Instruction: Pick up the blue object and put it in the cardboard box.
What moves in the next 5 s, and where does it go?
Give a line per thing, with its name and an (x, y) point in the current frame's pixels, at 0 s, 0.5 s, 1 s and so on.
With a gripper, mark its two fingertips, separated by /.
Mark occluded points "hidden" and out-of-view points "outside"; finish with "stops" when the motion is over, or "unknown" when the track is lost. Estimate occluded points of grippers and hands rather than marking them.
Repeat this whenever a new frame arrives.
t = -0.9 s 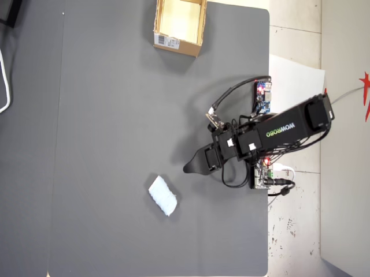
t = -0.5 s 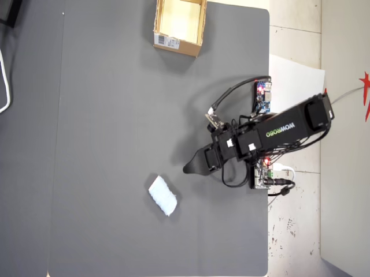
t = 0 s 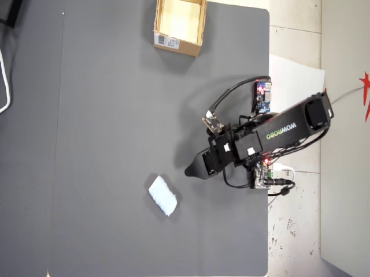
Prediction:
light blue sponge: (163, 196) (163, 196) (163, 196) (164, 195) (167, 182) (172, 152) (177, 122) (180, 82) (182, 35) (179, 10) (174, 19)
black robot gripper: (185, 173)/(188, 171) (173, 182)/(180, 179) (161, 193)/(173, 186) (157, 202)/(170, 191) (162, 187)/(169, 181) (166, 154)/(172, 151) (170, 121)/(175, 122) (175, 76)/(179, 83) (180, 24)/(182, 39) (184, 1)/(184, 24) (175, 23)/(177, 44)

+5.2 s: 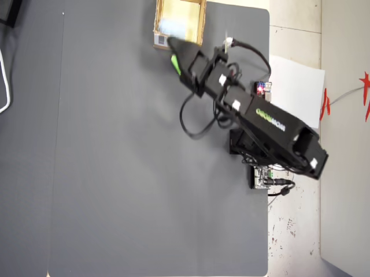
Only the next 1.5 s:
black robot gripper: (168, 39)/(172, 56) (166, 117)/(171, 118) (177, 132)/(180, 133) (179, 133)/(182, 134)

